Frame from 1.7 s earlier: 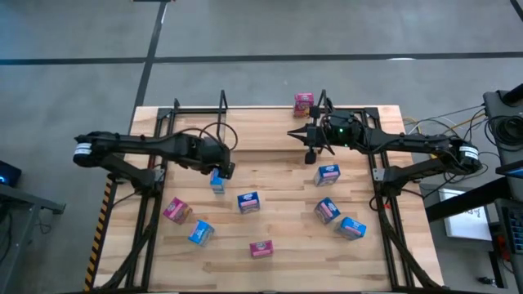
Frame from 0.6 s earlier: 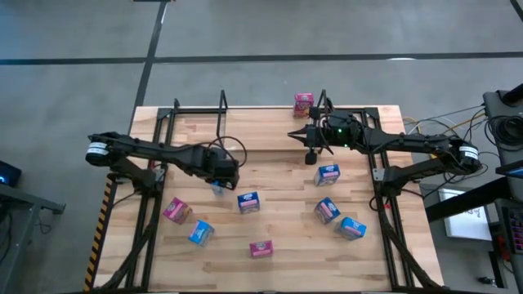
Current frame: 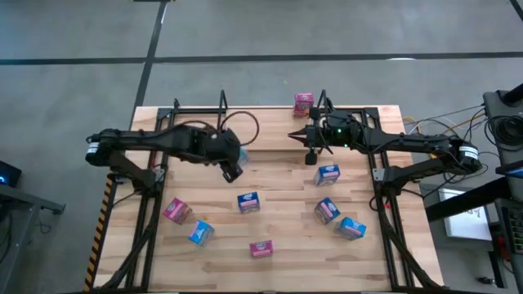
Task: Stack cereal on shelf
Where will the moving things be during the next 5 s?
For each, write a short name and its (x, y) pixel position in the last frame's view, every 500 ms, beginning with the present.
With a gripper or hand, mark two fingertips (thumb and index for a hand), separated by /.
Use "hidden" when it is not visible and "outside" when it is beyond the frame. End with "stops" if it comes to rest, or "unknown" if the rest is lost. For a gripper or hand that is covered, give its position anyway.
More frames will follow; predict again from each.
light blue cereal box: (238, 156) hidden hidden (248, 104) (247, 105) (245, 106) (244, 107) (243, 107) (242, 107) stops
hand on the left: outside outside outside (224, 274)/(217, 264) (216, 276)/(212, 264) (208, 278)/(206, 264) (206, 280)/(206, 266) (216, 285)/(216, 271) (221, 287)/(222, 274) (220, 286)/(221, 273) outside
robot's left gripper: (231, 149)/(237, 157) (240, 122)/(241, 131) (247, 107)/(247, 116) (247, 99)/(247, 108) (245, 98)/(245, 106) (244, 98)/(244, 107) (244, 95)/(244, 105) (258, 93)/(260, 102) (255, 97)/(257, 102) (250, 96)/(251, 101) (249, 97)/(250, 102)

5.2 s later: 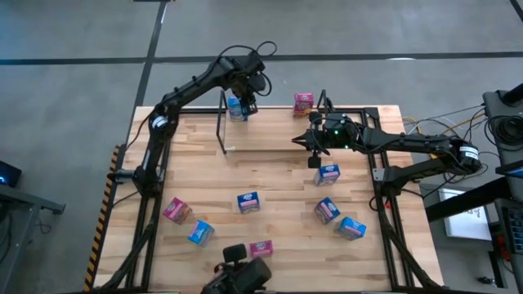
dark blue cereal box: (327, 175) (327, 175) (327, 175) (327, 175) (327, 175) (327, 175) (327, 175) (327, 175) (328, 175) (308, 159) (284, 140)
robot's left gripper: (250, 97)/(251, 102) (263, 113)/(263, 117) (258, 139)/(259, 144) (249, 148)/(249, 152) (246, 147)/(246, 152) stops
robot's right gripper: (292, 141)/(292, 141) (292, 141)/(292, 141) (292, 149)/(292, 149) (312, 159)/(312, 159) (327, 166)/(327, 161) (333, 177)/(332, 163) (331, 180)/(330, 165) (330, 179)/(329, 167) (330, 178)/(330, 168) (315, 165)/(316, 155) (283, 143)/(284, 133)

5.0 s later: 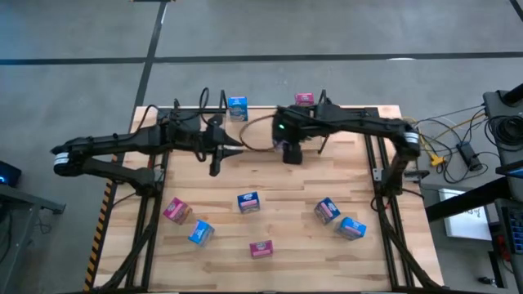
dark blue cereal box: (284, 140) (273, 119) (269, 114) (269, 115) (270, 117) (270, 123) (271, 133) (271, 139) stops
robot's left gripper: (243, 146)/(243, 151) (226, 143)/(226, 148) (226, 144)/(226, 149) (229, 145)/(229, 150) (229, 146)/(229, 150) (229, 146)/(229, 150) (230, 152)/(230, 156) (244, 153)/(244, 157) (265, 151)/(266, 155) (268, 147)/(269, 151) (266, 144)/(267, 148)
robot's right gripper: (283, 143)/(284, 133) (270, 118)/(271, 109) (271, 115)/(271, 108) (270, 116)/(270, 114) (271, 119)/(271, 119) (272, 132)/(272, 132) (276, 141)/(276, 141) (281, 141)/(281, 141) stops

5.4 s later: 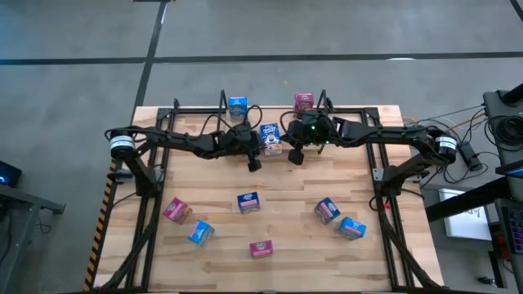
dark blue cereal box: (271, 139) (272, 139) (273, 140) (274, 140) (274, 140) (278, 146) (282, 156) (280, 165) stops
robot's left gripper: (266, 146)/(266, 147) (268, 151)/(268, 151) (268, 154)/(268, 154) (267, 154)/(267, 154) (268, 155)/(268, 155) (268, 155)/(268, 155) (268, 154)/(268, 154) (269, 160)/(269, 160) (266, 163)/(266, 163) stops
robot's right gripper: (280, 138)/(280, 138) (280, 138)/(280, 138) (280, 138)/(280, 138) (280, 137)/(280, 136) (283, 128)/(285, 118) (279, 119)/(282, 107) (278, 117)/(281, 108) (280, 142)/(282, 134) (295, 156)/(298, 150) (302, 164)/(302, 164) (297, 170)/(297, 170)

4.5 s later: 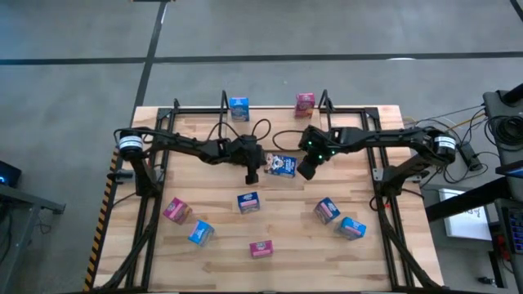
dark blue cereal box: (280, 165) (280, 165) (281, 165) (282, 167) (288, 174) (291, 179) stops
robot's left gripper: (267, 163)/(267, 163) (266, 163)/(266, 163) (261, 164)/(261, 164) (256, 169)/(256, 169) (264, 175)/(264, 175) (279, 178)/(279, 178) (279, 180)/(279, 180) (275, 172)/(275, 172) stops
robot's right gripper: (302, 164)/(303, 164) (297, 170)/(297, 170) (291, 166)/(291, 166) (289, 170)/(289, 170) (297, 185)/(297, 185) (311, 180)/(311, 180) (312, 178)/(312, 178) (312, 178)/(312, 178) (312, 179)/(312, 179) (315, 179)/(315, 179) (310, 176)/(310, 176)

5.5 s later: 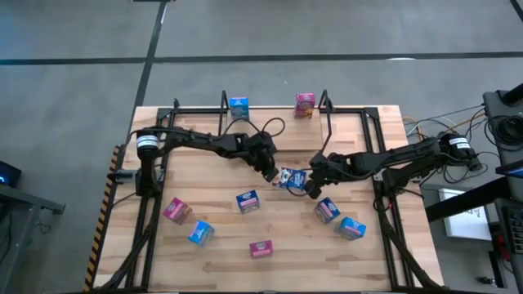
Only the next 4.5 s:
dark blue cereal box: (289, 178) (289, 178) (286, 176) (277, 173) stops
robot's left gripper: (276, 174)/(276, 174) (276, 174)/(276, 174) (274, 174)/(274, 174) (269, 176)/(269, 176) (266, 174)/(266, 174) (266, 160)/(266, 160) (266, 164)/(266, 164) (263, 174)/(263, 174) (253, 176)/(253, 176) (249, 168)/(249, 168)
robot's right gripper: (309, 177)/(309, 177) (307, 177)/(307, 177) (307, 177)/(307, 177) (305, 177)/(305, 177) (301, 177)/(301, 177) (295, 163)/(295, 163) (288, 152)/(288, 152) (287, 157)/(287, 157) (288, 162)/(282, 153) (279, 170)/(271, 159)

